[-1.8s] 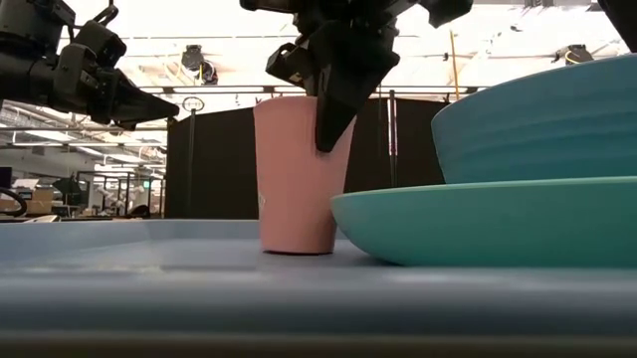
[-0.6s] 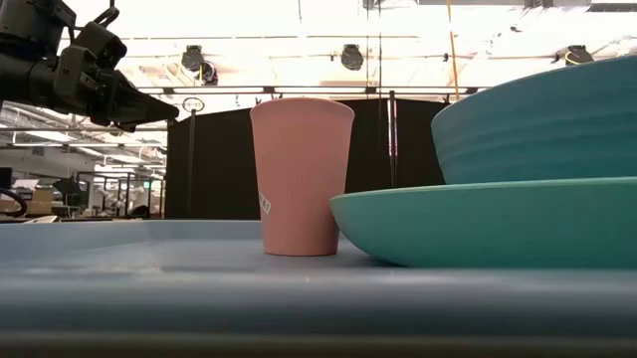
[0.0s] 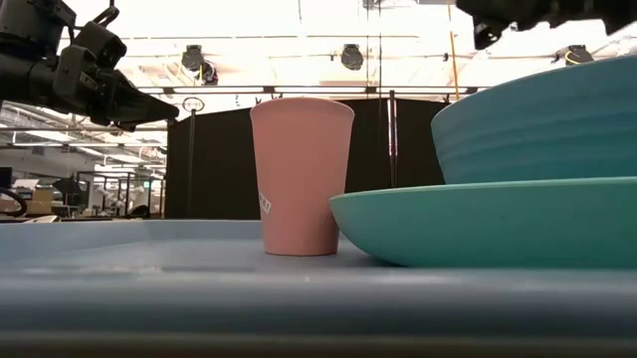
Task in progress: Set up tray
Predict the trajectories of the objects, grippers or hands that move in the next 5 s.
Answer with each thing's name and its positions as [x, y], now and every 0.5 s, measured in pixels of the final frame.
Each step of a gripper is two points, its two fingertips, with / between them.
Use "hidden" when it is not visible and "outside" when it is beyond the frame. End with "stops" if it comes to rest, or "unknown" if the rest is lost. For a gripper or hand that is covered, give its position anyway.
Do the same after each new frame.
robot's left gripper: [180, 111]/[179, 111] [179, 138]/[179, 137] [210, 144]/[211, 144] [273, 180]/[271, 181] [288, 200]/[263, 205] [286, 209]/[265, 212] [280, 230]/[262, 232] [274, 233]/[272, 234] [286, 204]/[286, 204] [296, 99]/[296, 99] [257, 3]/[257, 3]
robot's right gripper: [454, 17]/[454, 18] [458, 83]/[457, 83] [456, 95]/[456, 95] [459, 94]/[459, 94] [460, 99]/[460, 99] [462, 103]/[462, 103] [463, 108]/[463, 108] [463, 107]/[463, 107] stops

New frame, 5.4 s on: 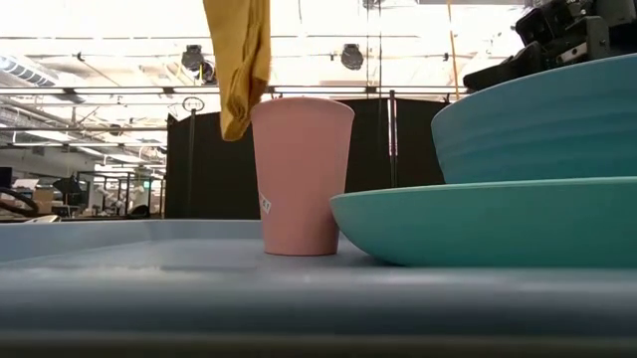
yellow cloth napkin: [239, 50] hidden [142, 154] [147, 176] [145, 203] [138, 223] [133, 236] stops
robot's left gripper: outside outside outside [174, 98]/[174, 98] [167, 144]/[166, 144] [147, 130]/[138, 134] [145, 49]/[106, 7] [132, 162]/[79, 162] [90, 220]/[28, 240] [86, 240]/[15, 265] [16, 257]/[7, 259]

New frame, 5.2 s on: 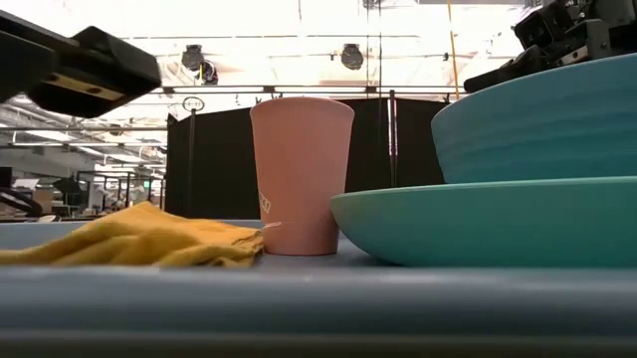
robot's left gripper: outside outside outside outside outside outside outside outside outside [13, 133]/[15, 133] [155, 139]/[157, 138]

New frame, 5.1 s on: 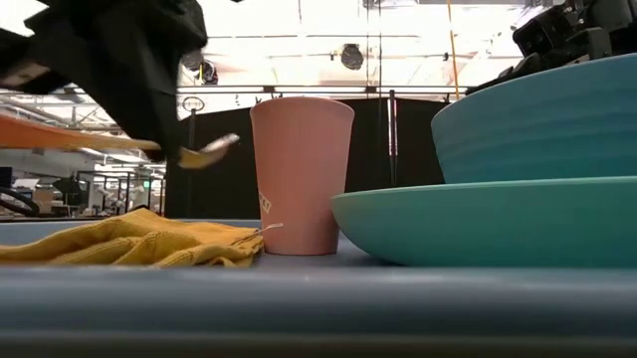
spoon with orange handle: [110, 141] [125, 216] [133, 236] [137, 241] stops
robot's left gripper: [166, 154]/[168, 153] [172, 227]/[176, 226] [195, 221]/[197, 220] [179, 226]/[200, 219] outside/[19, 124] outside outside outside outside outside outside

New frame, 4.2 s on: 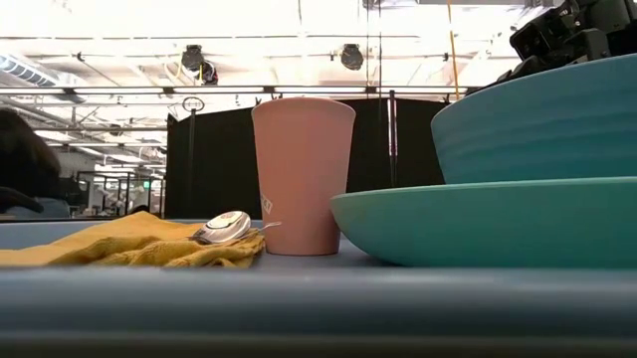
yellow cloth napkin: [131, 244] [131, 244] [131, 244] [131, 244] [131, 244] [130, 245] [126, 246] [120, 247] stops
fork with orange handle: hidden hidden hidden hidden [40, 121] [85, 197] [107, 232] [99, 232] [98, 234] stops
robot's left gripper: outside outside outside outside [61, 128]/[63, 126] [153, 199]/[155, 198] [138, 251]/[140, 251] [128, 243]/[132, 242] [127, 233]/[142, 228] [99, 207]/[132, 198] outside

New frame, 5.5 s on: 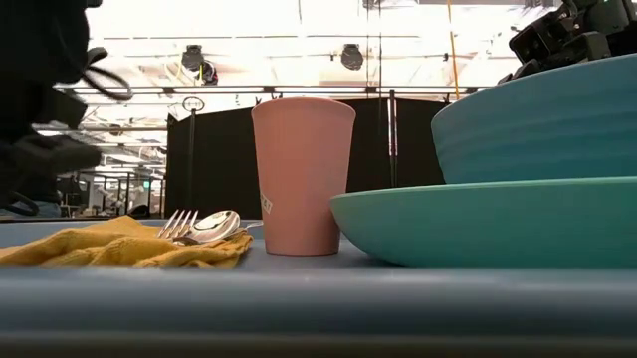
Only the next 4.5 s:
robot's left gripper: outside outside [41, 169]/[41, 165] [47, 161]/[6, 153] [14, 171]/outside outside/[6, 178] [37, 175]/[66, 173] [24, 185]/[60, 188] outside/[25, 221] [3, 243]/[38, 242]

